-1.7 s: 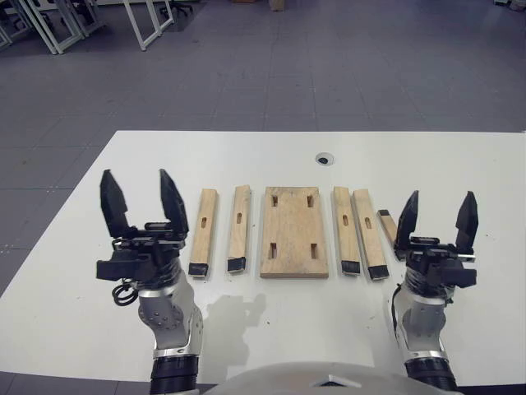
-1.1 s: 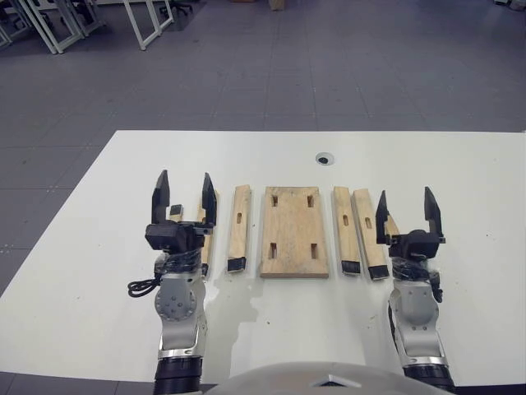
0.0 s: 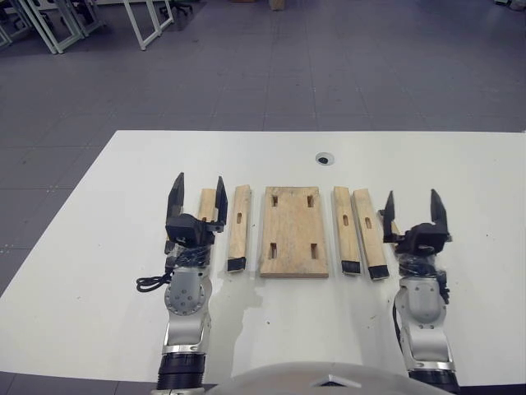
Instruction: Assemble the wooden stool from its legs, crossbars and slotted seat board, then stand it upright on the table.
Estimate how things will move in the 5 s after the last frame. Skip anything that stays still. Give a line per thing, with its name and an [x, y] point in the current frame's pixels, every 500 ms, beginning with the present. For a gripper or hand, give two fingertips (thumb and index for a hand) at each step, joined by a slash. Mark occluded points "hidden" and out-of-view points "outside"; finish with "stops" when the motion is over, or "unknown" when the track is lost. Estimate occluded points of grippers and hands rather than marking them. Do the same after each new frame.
black-tipped wooden crossbar: [392, 235] [389, 234] [386, 233] [387, 211] [353, 180] [292, 184] [283, 193] [274, 202] [230, 205] [175, 200] [176, 194]
left gripper: [182, 173]/[220, 176] [180, 176]/[218, 179] [178, 179]/[215, 181] [182, 176]/[211, 172] [222, 171]/[238, 161] [267, 174]/[280, 171] [256, 174]/[269, 174] [246, 174]/[258, 176] [203, 177]/[215, 179] [149, 176]/[160, 178] [146, 170]/[158, 172]
right gripper: [391, 191]/[432, 189] [388, 212]/[419, 212] [385, 234]/[406, 234] [386, 228]/[401, 227] [359, 202]/[372, 196] [309, 208]/[321, 197] [304, 214]/[316, 199] [299, 221]/[311, 201] [307, 226]/[321, 207] [321, 231]/[336, 214] [321, 234]/[337, 217]

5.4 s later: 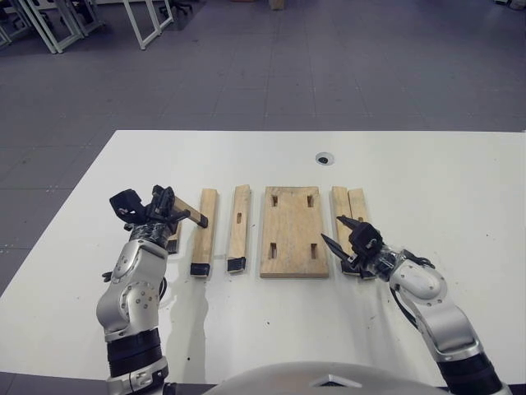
slotted wooden leg: [205, 233] [200, 239] [205, 229] [204, 228] [204, 228] [204, 228] [205, 229] [205, 213] [227, 156] [316, 197] [321, 202]
black-tipped wooden crossbar: [186, 210] [187, 211] [194, 200] [191, 199] [191, 199] [192, 199] [193, 200] [185, 184] [184, 128] [283, 157] [290, 160]
left gripper: [159, 187]/[170, 188] [173, 188]/[182, 191] [182, 176]/[192, 180] [142, 53]/[161, 52] [155, 87]/[178, 88] [168, 121]/[194, 124] [177, 220]/[207, 222] [185, 241]/[210, 240] [208, 197]/[225, 193] [261, 233]/[276, 244] [266, 235]/[282, 248]
right gripper: [321, 234]/[337, 217] [322, 235]/[338, 218] [323, 238]/[339, 221] [324, 237]/[339, 221] [322, 238]/[338, 221] [321, 239]/[336, 222] [322, 241]/[337, 225] [322, 239]/[338, 224] [319, 230]/[334, 218] [317, 211]/[315, 203] [303, 214]/[297, 206]
human hand on the left: outside outside outside outside outside outside outside outside outside [33, 79]/[30, 86] [283, 63]/[278, 72]
human hand on the right: outside outside outside outside outside outside outside outside outside [153, 3]/[149, 7] [321, 16]/[317, 22]

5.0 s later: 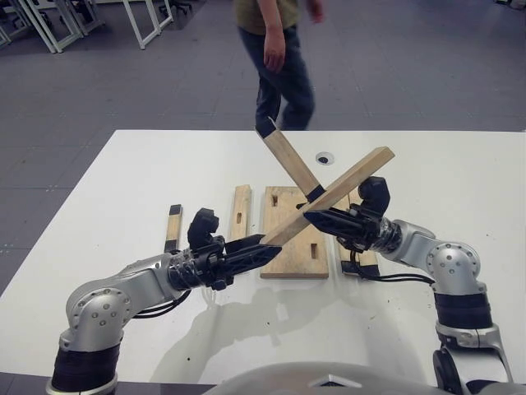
slotted wooden seat board: [293, 231] [293, 231] [293, 231] [293, 231] [280, 235] [274, 237] [274, 238] [275, 239] [278, 239] [281, 239] [283, 239]
slotted wooden leg: [321, 202] [330, 186] [376, 170] [371, 161] [351, 166] [330, 168] [325, 168] [323, 168] [324, 166] [327, 164] [328, 164]
black-tipped wooden crossbar: [290, 160] [301, 138] [353, 126] [338, 133] [313, 149] [290, 160] [286, 163] [286, 164] [288, 163] stops
left gripper: [266, 235]/[282, 248] [268, 218]/[281, 234] [264, 210]/[278, 227] [272, 221]/[270, 244] [263, 226]/[253, 249] [258, 229]/[247, 252] [257, 229]/[247, 252] [257, 228]/[248, 251] [260, 228]/[252, 251] [264, 228]/[256, 252] [265, 227]/[257, 251]
right gripper: [303, 214]/[297, 206] [309, 196]/[303, 189] [348, 175]/[348, 170] [338, 177]/[348, 169] [323, 186]/[335, 172] [309, 192]/[321, 174] [305, 192]/[318, 175] [305, 190]/[316, 175] [340, 109]/[358, 96] [374, 28]/[400, 17] [373, 24]/[401, 16]
human hand on the left: [283, 63]/[278, 72] [434, 49]/[425, 56] outside [464, 21]/[456, 24] [314, 49]/[318, 55] [147, 61]/[159, 63] outside outside outside outside outside

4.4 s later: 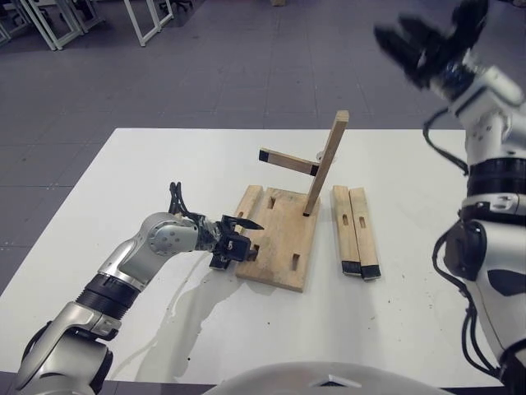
slotted wooden seat board: [281, 239] [283, 239] [284, 239] [284, 239] [288, 239] [292, 239] stops
slotted wooden leg: [362, 234] [362, 234] [362, 234] [362, 234] [363, 234] [364, 235] [366, 235] [373, 232] [392, 223] [398, 120] [312, 111]
left gripper: [264, 229]/[256, 252] [265, 227]/[257, 251] [265, 226]/[258, 251] [244, 235]/[243, 261] [245, 238]/[246, 264] [253, 239]/[255, 264] [260, 239]/[262, 264] [258, 239]/[262, 264] [248, 226]/[257, 251] [282, 166]/[292, 177] [318, 161]/[331, 165]
right gripper: [375, 29]/[400, 17] [373, 25]/[401, 16] [372, 21]/[402, 15] [366, 182]/[392, 177] [362, 237]/[387, 230] [358, 255]/[383, 245] [358, 267]/[383, 256] [370, 255]/[393, 251] [388, 243]/[410, 243] [401, 169]/[421, 174] [352, 182]/[367, 178]

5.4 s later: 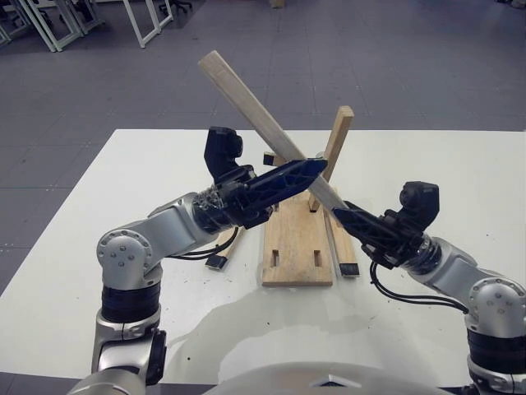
slotted wooden seat board: [296, 239] [296, 239] [296, 239] [311, 249] [326, 259] [338, 267] [334, 267] [333, 266] stops
slotted wooden leg: [331, 160] [331, 160] [331, 160] [334, 165] [337, 171] [340, 175] [342, 175] [339, 174] [333, 171] [335, 172] [343, 173]
slotted wooden leg: [339, 233] [339, 233] [339, 233] [348, 232] [356, 231] [363, 230] stops
slotted wooden leg: [279, 140] [278, 160] [217, 132] [231, 160] [246, 187] [260, 209] [268, 205] [266, 203] [266, 199] [268, 201] [276, 200]
black-tipped wooden crossbar: [293, 163] [293, 163] [293, 163] [299, 174] [305, 185] [309, 194] [310, 192] [307, 191] [301, 188] [302, 193] [309, 193]
left gripper: [316, 159]/[328, 163] [304, 163]/[316, 166] [247, 133]/[256, 139] [257, 159]/[266, 167] [267, 186]/[277, 194] [277, 206]/[287, 217] [284, 203]/[295, 220] [281, 202]/[292, 217] [279, 199]/[291, 214] [283, 202]/[293, 216] [291, 201]/[299, 216]
right gripper: [333, 210]/[344, 202] [327, 221]/[337, 211] [321, 258]/[330, 235] [332, 258]/[344, 247] [343, 257]/[357, 258] [352, 257]/[368, 268] [348, 258]/[368, 273] [349, 244]/[366, 265] [336, 188]/[338, 221] [282, 142]/[278, 178] [284, 141]/[280, 178]

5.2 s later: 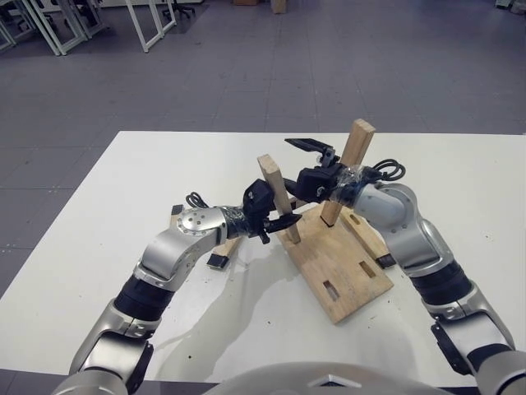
slotted wooden seat board: [333, 263] [331, 261] [327, 258] [327, 256] [324, 249] [317, 249] stops
slotted wooden leg: [347, 173] [345, 171] [341, 168] [345, 168] [360, 168] stops
slotted wooden leg: [279, 199] [277, 197] [270, 193] [273, 190] [283, 174] [283, 169] stops
black-tipped wooden crossbar: [311, 193] [311, 191] [307, 188] [310, 186] [321, 178] stops
black-tipped wooden crossbar: [173, 229] [173, 229] hidden [173, 229] [173, 229] [172, 229] [173, 228] [176, 229] [181, 149] [212, 49] [312, 72]
left gripper: [293, 201]/[302, 216] [289, 199]/[298, 215] [274, 200]/[286, 221] [253, 214]/[274, 240] [248, 203]/[270, 226] [163, 190]/[192, 193] [159, 231]/[181, 230] [167, 241]/[181, 241] [171, 175]/[185, 178] [192, 91]/[210, 99] [265, 108]/[284, 121]
right gripper: [285, 140]/[281, 178] [314, 131]/[300, 165] [360, 110]/[330, 144] [383, 198]/[361, 224] [385, 188]/[369, 209] [474, 31]/[437, 35] outside [381, 81]/[351, 87] [376, 66]/[351, 66] [357, 48]/[339, 41] [311, 61]/[290, 54]

